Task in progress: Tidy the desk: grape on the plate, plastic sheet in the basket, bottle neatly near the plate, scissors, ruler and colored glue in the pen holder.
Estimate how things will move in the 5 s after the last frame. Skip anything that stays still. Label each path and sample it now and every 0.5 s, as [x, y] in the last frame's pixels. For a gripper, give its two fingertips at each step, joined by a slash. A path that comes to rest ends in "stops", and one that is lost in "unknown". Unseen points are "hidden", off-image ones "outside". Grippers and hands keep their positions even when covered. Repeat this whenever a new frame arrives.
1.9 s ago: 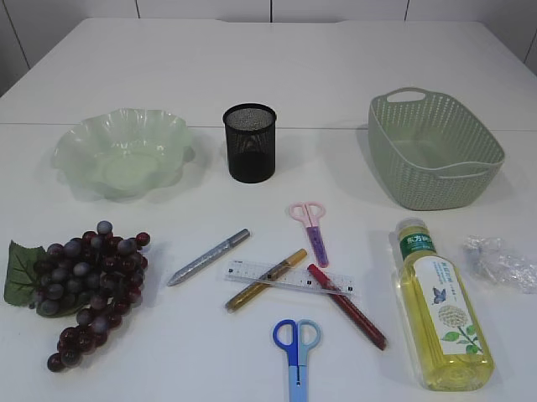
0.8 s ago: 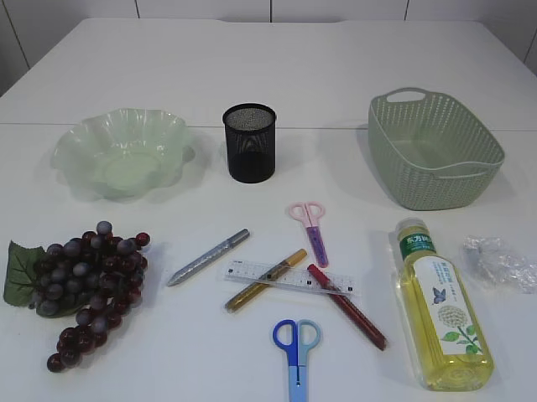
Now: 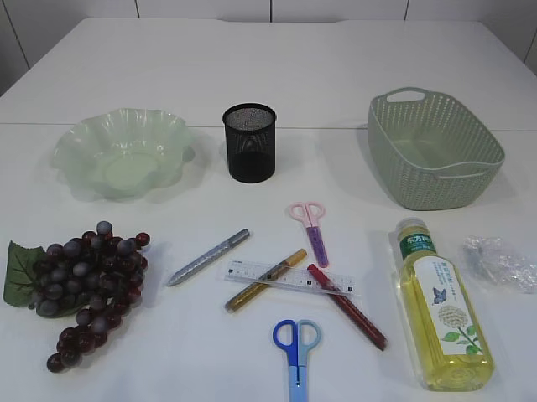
bunch of purple grapes: [84, 286] [84, 286] [84, 286] [84, 286] [84, 286] [83, 287] [81, 288] [80, 288] [76, 281] [53, 217] [52, 145]
robot's left gripper: outside outside outside/[11, 204] [50, 205]/[94, 184] [101, 270]/[143, 247] [106, 279]/[146, 257] [107, 286]/[144, 268] [119, 280]/[132, 274] [111, 270]/[120, 266] [81, 202]/[90, 199] [38, 85]/[48, 81]

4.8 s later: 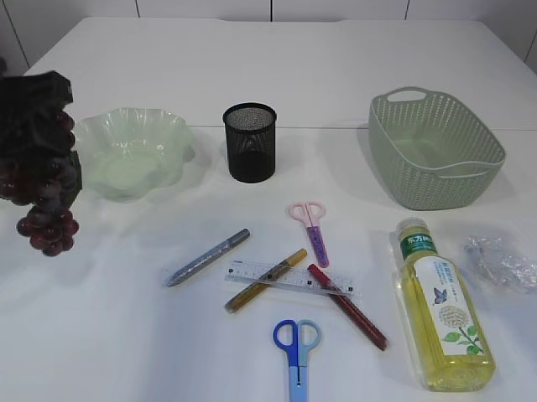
bunch of purple grapes: [40, 178] [69, 95] [88, 66] [96, 116] [124, 146] [136, 151] stops
robot's left gripper: [52, 152]/[62, 148] outside [120, 54]/[128, 52] [113, 98]/[121, 97] [104, 106]/[136, 100] [64, 72]/[98, 70] [20, 96]/[54, 101] outside/[9, 174] outside stops
robot's right gripper: outside outside outside outside outside outside outside [510, 240]/outside [487, 264]/[533, 258] [478, 263]/[521, 257] [484, 270]/[512, 266]

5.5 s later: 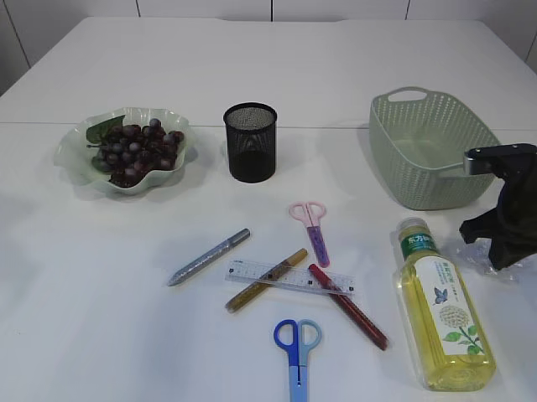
crumpled clear plastic sheet: [493, 258] [509, 217] [503, 135] [463, 98] [414, 134] [415, 136] hidden [415, 136] stops
robot's right gripper: [498, 269]/[501, 269] [528, 242]/[529, 242] [521, 147]/[522, 147] [468, 87]/[474, 87] [428, 111]/[467, 118] [432, 119]/[478, 120] [418, 215]/[470, 212] [406, 284]/[460, 283] [404, 272]/[458, 270] [405, 286]/[458, 283] [399, 303]/[449, 299]

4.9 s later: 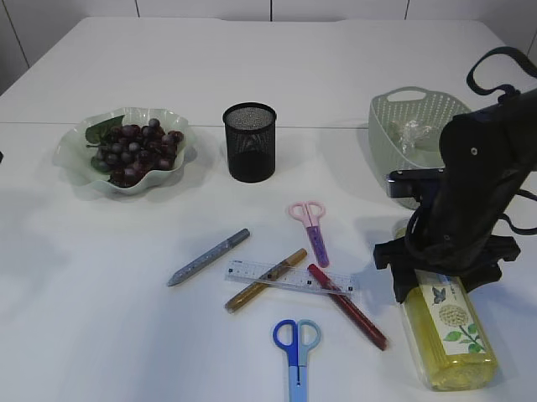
bottle of yellow tea: [441, 308] [442, 305] [451, 267] [403, 205] [326, 133] [288, 75] [279, 43] [277, 50] stops
robot's left gripper: outside outside outside outside outside/[3, 139] [10, 121]/[33, 122] [134, 113]/[150, 114] [184, 72]/[189, 80] [214, 84]/[226, 99] [247, 102]/[255, 115] [277, 100]/[287, 116]
robot's right gripper: [400, 300]/[451, 297] [404, 302]/[443, 299] [409, 289]/[447, 284] [367, 198]/[399, 187] [266, 87]/[289, 73] [246, 47]/[267, 35] outside outside outside stops

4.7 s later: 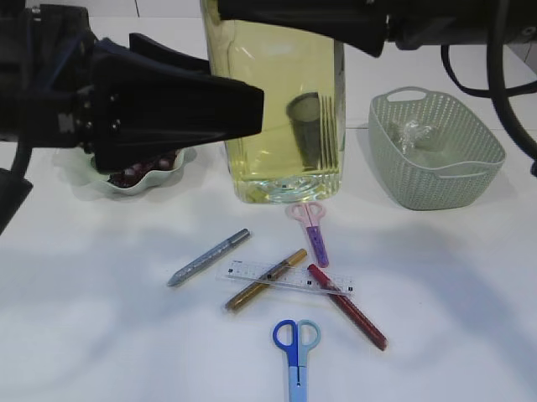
bottle of yellow tea: [277, 54] [277, 53] [277, 53] [276, 52] [222, 28] [151, 4] [126, 17] [150, 64] [180, 114] [178, 153] [167, 168]
robot's left gripper: [249, 91]/[257, 109] [304, 95]/[318, 112] [323, 100]/[339, 114] [324, 99]/[336, 110] [271, 64]/[278, 75] [189, 35]/[198, 41] [166, 58]/[179, 69] [168, 59]/[182, 72] [203, 142]/[214, 160] [186, 181]/[193, 198] [176, 195]/[183, 213]
robot's right gripper: outside outside outside outside outside [243, 66]/[266, 59] [376, 222]/[419, 212] [518, 242]/outside [528, 248]/outside stops

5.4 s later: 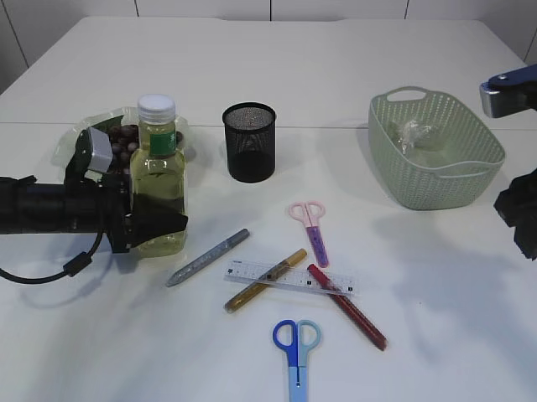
robot's left gripper: [180, 200]/[186, 218] [180, 202]/[187, 220] [179, 200]/[188, 222] [178, 173]/[189, 200] [174, 144]/[185, 174] [156, 72]/[171, 101] [117, 72]/[139, 99] [50, 112]/[77, 138] outside outside/[10, 240] outside
robot's right gripper: [529, 252]/outside [529, 252]/outside [530, 252]/outside [530, 253]/outside [530, 253]/outside [530, 253]/outside [527, 255]/outside [510, 262]/outside [464, 227]/[511, 214] [350, 180]/[391, 172] [301, 195]/[336, 190]

